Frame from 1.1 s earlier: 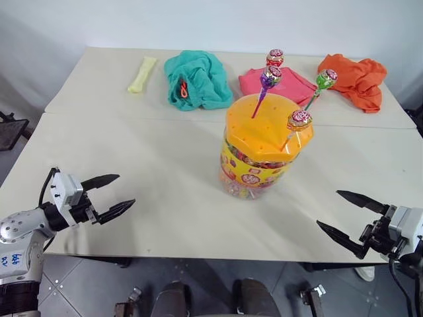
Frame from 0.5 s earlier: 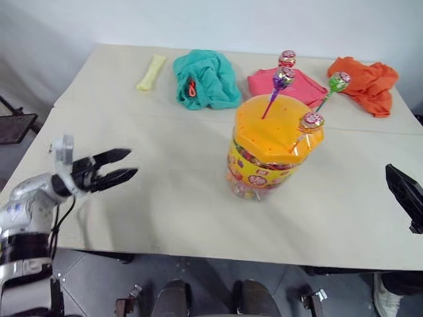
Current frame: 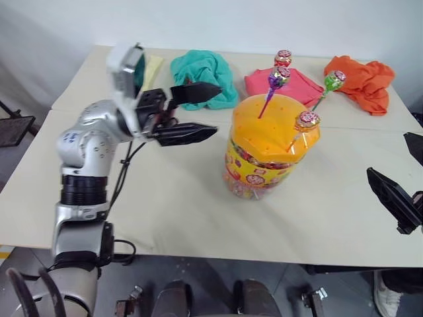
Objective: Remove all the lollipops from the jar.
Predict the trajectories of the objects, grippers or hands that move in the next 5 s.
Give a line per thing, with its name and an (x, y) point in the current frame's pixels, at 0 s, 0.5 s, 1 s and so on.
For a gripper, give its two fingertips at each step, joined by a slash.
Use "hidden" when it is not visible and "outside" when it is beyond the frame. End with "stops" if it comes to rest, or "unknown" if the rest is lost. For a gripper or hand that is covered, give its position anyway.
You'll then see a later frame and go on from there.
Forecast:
purple lollipop: (275, 88) (281, 88) (271, 45) (176, 93) (127, 172) (130, 171) (133, 169) (134, 169) stops
orange lollipop: (304, 126) (309, 127) (311, 125) (304, 127) (307, 129) (307, 128) (334, 114) (373, 148) (396, 203) (384, 203) (381, 216)
green lollipop: (330, 87) (336, 88) (335, 86) (327, 87) (326, 88) (326, 87) (325, 86) (325, 86) (323, 86) (325, 87) (342, 98)
left gripper: (222, 90)/(218, 129) (276, 89)/(284, 114) (276, 57)/(278, 60) (179, 93)/(181, 96) (122, 167)/(124, 173) (127, 141)/(130, 161) (155, 140)/(152, 167) (169, 149)/(164, 178) (175, 156)/(170, 185) (169, 140)/(169, 167) (170, 143)/(170, 170)
right gripper: (404, 134)/(368, 168) (410, 135)/(372, 170) (415, 135)/(374, 170) (389, 142)/(356, 179) (353, 149)/(328, 187) (295, 131)/(276, 166) (302, 121)/(296, 134) (352, 157)/(349, 159) (389, 197)/(383, 197) (349, 116)/(339, 126) (322, 102)/(319, 106)

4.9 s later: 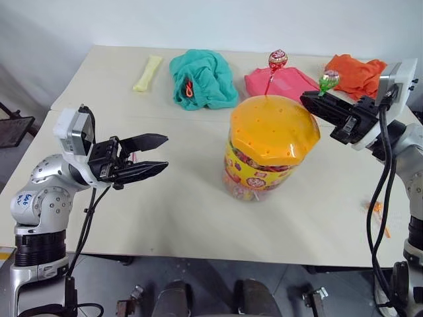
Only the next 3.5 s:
purple lollipop: (135, 168) (140, 167) (132, 170) hidden (124, 172) (123, 172) (134, 169) hidden
orange lollipop: (380, 215) (386, 221) (374, 210) (372, 209) (369, 208) (364, 205) (379, 214) (378, 212)
green lollipop: (325, 89) (409, 133) (407, 211) (388, 219) hidden hidden (394, 222) (391, 221)
red lollipop: (275, 67) (288, 70) (270, 67) (267, 67) (262, 67) (254, 61) (385, 97) (391, 200)
left gripper: (168, 138)/(169, 164) (181, 165)/(176, 195) (184, 176)/(179, 204) (175, 161)/(172, 186) (160, 139)/(164, 160) (155, 129)/(161, 149) (179, 160)/(175, 189) (187, 176)/(184, 201)
right gripper: (303, 93)/(300, 98) (395, 139)/(393, 141) (403, 201)/(395, 207) (364, 160)/(346, 173) (293, 86)/(273, 103) (248, 61)/(245, 66) (377, 100)/(375, 102) (387, 199)/(383, 201)

